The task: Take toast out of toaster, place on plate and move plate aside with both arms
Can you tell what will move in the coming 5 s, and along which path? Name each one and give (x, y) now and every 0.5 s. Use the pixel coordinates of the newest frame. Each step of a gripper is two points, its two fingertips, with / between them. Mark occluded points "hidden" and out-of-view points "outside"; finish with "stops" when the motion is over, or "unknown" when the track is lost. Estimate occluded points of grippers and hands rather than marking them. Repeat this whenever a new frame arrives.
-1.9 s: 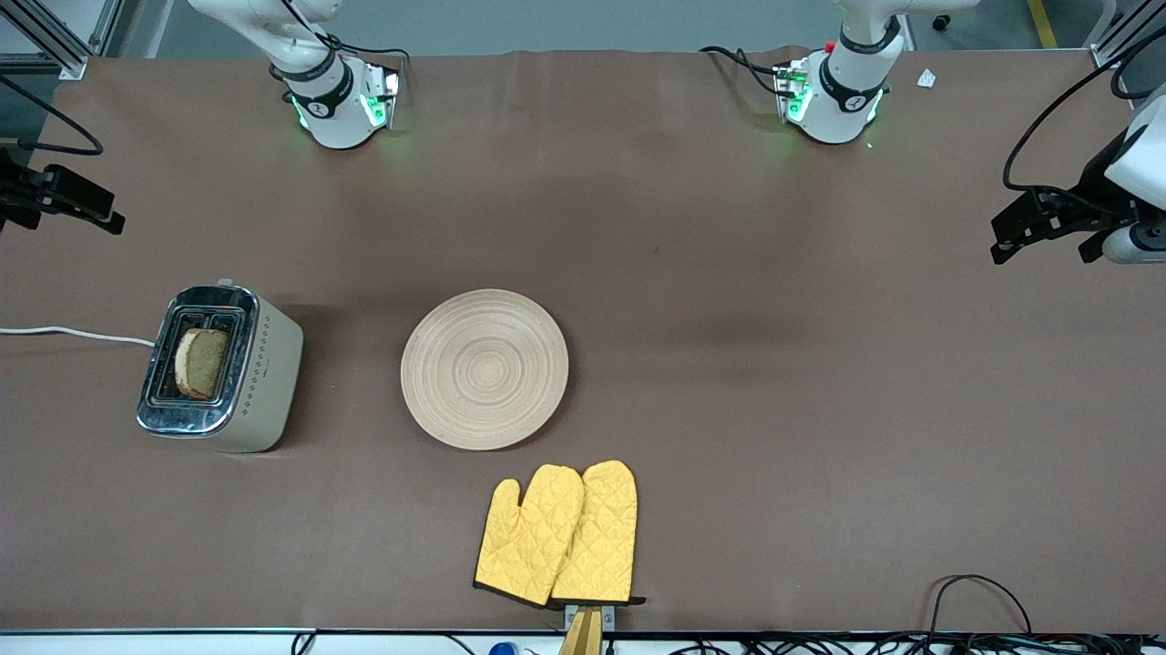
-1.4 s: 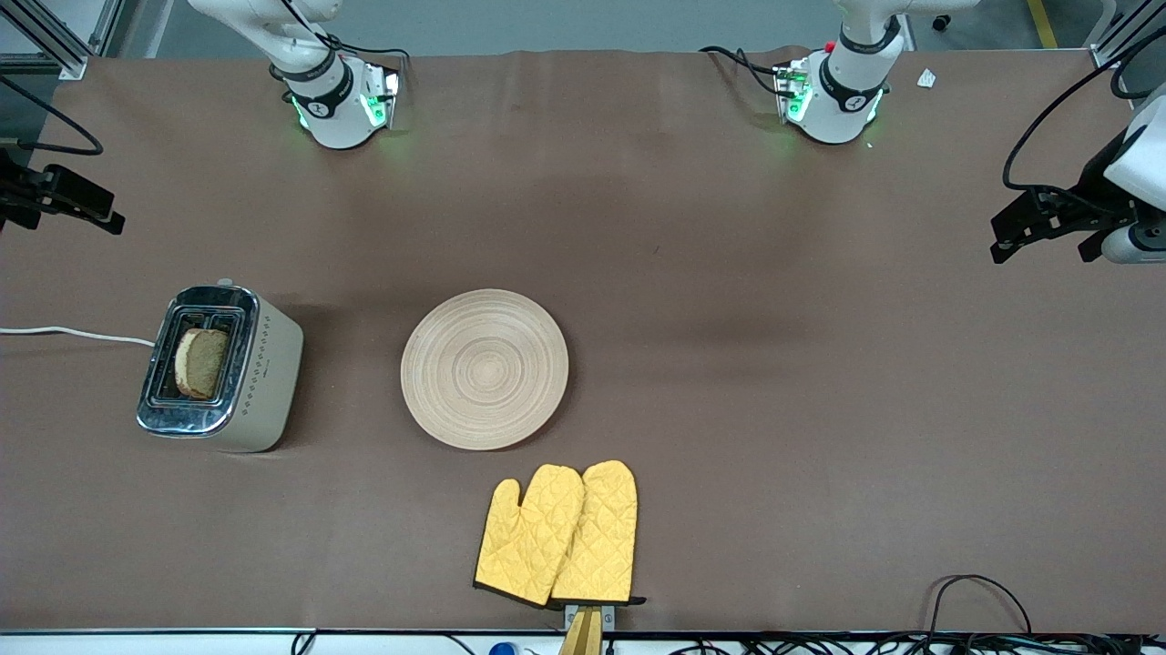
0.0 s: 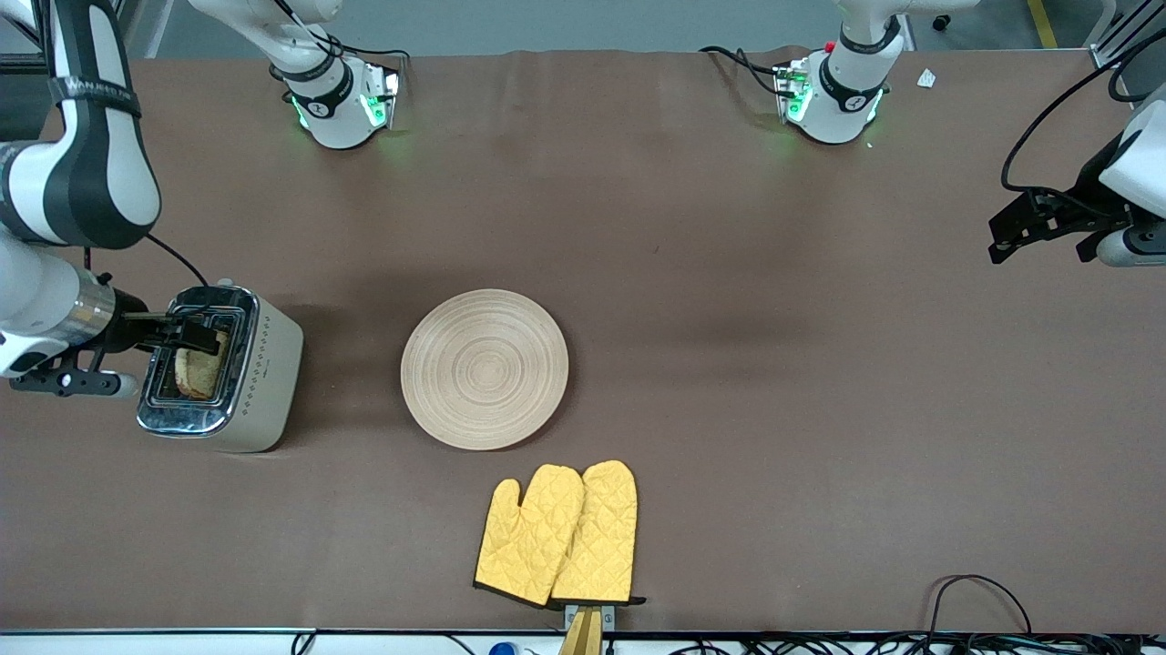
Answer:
slice of toast: (208, 366) (208, 366) (208, 366) (200, 349) (242, 318) (363, 331) (465, 351) (478, 357) (464, 360) (454, 363) (452, 366)
robot's right gripper: (153, 345)/(212, 348) (153, 366)/(207, 368) (186, 366)/(197, 367) (177, 350)/(183, 350) (191, 304)/(198, 304) (348, 326)/(353, 327) (446, 344)/(450, 346) (460, 363)/(464, 364) (427, 361)/(431, 361) (415, 358)/(425, 360) (373, 352)/(410, 359)

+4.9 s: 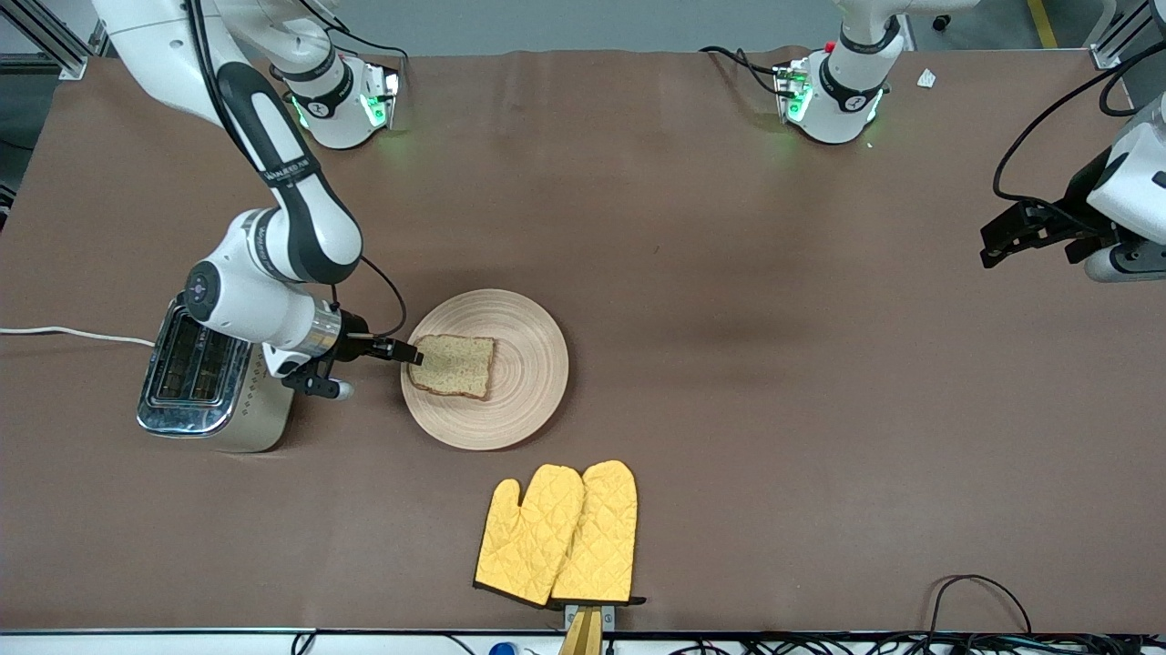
slice of toast: (452, 366) (452, 366) (452, 366) (452, 366) (452, 366) (452, 366) (452, 366) (445, 367) (442, 373) (468, 395) (582, 392)
round wooden plate: (485, 369) (485, 369) (485, 369) (485, 369) (485, 369) (485, 369) (485, 369) (478, 371) (473, 374) (502, 395) (619, 395)
robot's left gripper: (987, 262)/(1064, 257) (901, 272)/(960, 275) (757, 324)/(800, 326) (653, 345)/(687, 349) (592, 351)/(624, 350) (565, 362)/(596, 360) (539, 362)/(570, 361) (539, 361)/(553, 361) (542, 365)/(546, 366) (558, 390)/(562, 390) (705, 404)/(707, 405)
robot's right gripper: (387, 354)/(418, 360) (288, 345)/(335, 348) (133, 321)/(197, 320) (11, 251)/(86, 252) (5, 215)/(84, 214) (24, 216)/(104, 217) stops

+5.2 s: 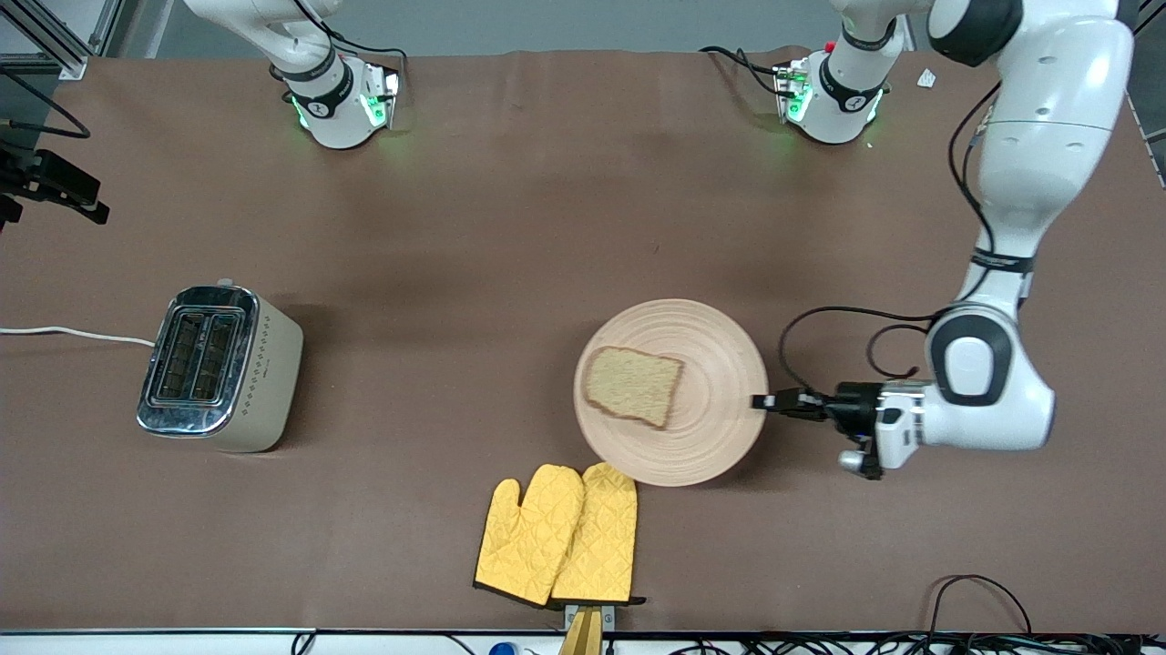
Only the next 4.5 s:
slice of toast: (632, 386) (743, 391) (792, 387) (803, 386) stops
round wooden plate: (670, 391) (781, 395) (830, 391) (840, 388) stops
robot's left gripper: (753, 402)/(754, 403) (861, 403)/(862, 404) (917, 391)/(917, 392) (925, 382)/(927, 388) (982, 370)/(1000, 384) (1027, 362)/(1074, 384) (982, 296)/(1050, 313) (971, 250)/(1048, 264) (942, 239)/(1019, 253) (954, 236)/(1036, 245)

